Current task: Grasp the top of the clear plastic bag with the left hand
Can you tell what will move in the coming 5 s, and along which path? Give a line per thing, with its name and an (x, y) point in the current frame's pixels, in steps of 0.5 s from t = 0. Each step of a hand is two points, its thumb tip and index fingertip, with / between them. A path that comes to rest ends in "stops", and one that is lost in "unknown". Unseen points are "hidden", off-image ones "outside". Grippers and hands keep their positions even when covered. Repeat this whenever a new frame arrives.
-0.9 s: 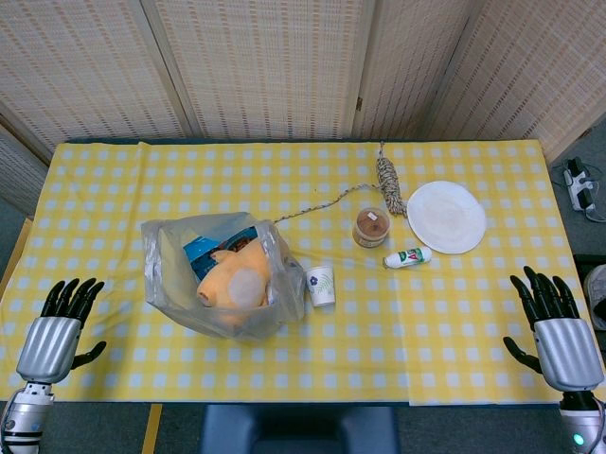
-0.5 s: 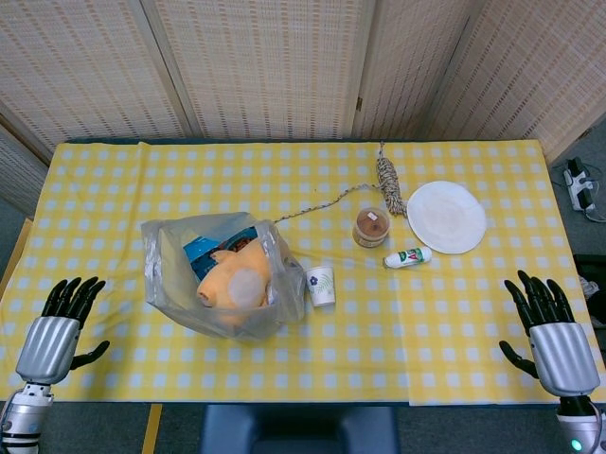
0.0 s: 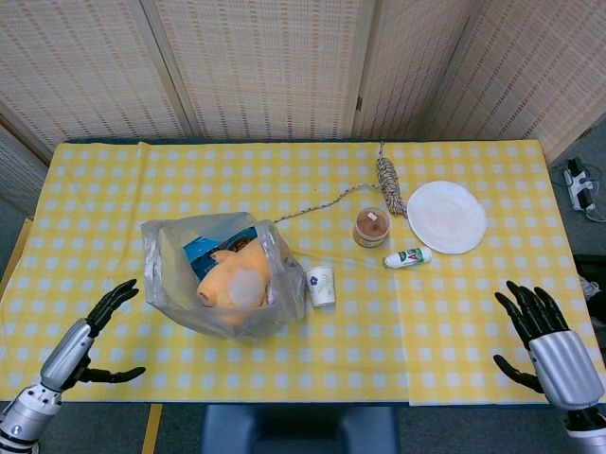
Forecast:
clear plastic bag: (224, 275) (224, 275) (224, 275) (226, 275) (231, 276) (241, 279) stops
orange plush toy: (237, 281) (237, 281) (237, 281) (237, 281) (238, 281) (241, 279) (242, 279) (242, 277) stops
left robot hand: (144, 369)/(137, 289) (145, 376)/(157, 275) (167, 357)/(177, 266) (187, 357)/(205, 267) (203, 352)/(227, 263) (230, 355)/(270, 265) (241, 349)/(287, 261) (244, 344)/(294, 253) (258, 340)/(317, 257) (279, 339)/(343, 262) (286, 342)/(294, 329)
right robot hand: (494, 357)/(496, 293) (476, 373)/(465, 309) (474, 375)/(462, 310) (476, 372)/(464, 308) (479, 369)/(470, 305) (484, 369)/(477, 304) (487, 368)/(480, 303) (490, 366)/(484, 301) (490, 362)/(487, 296) stops

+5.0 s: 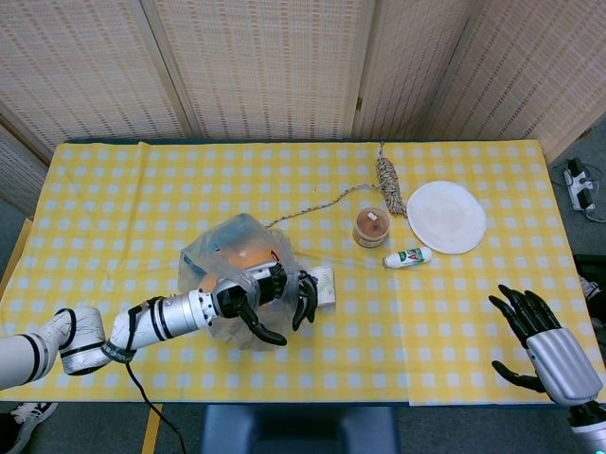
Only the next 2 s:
clear plastic bag: (244, 280) (244, 280) (250, 274) (256, 268) (262, 262)
orange plush toy: (246, 274) (245, 274) (251, 274) (257, 274) (262, 274)
left robot hand: (286, 342)/(294, 329) (283, 301)/(264, 313) (284, 276)/(265, 288) (284, 252)/(267, 262) (285, 227)/(268, 236)

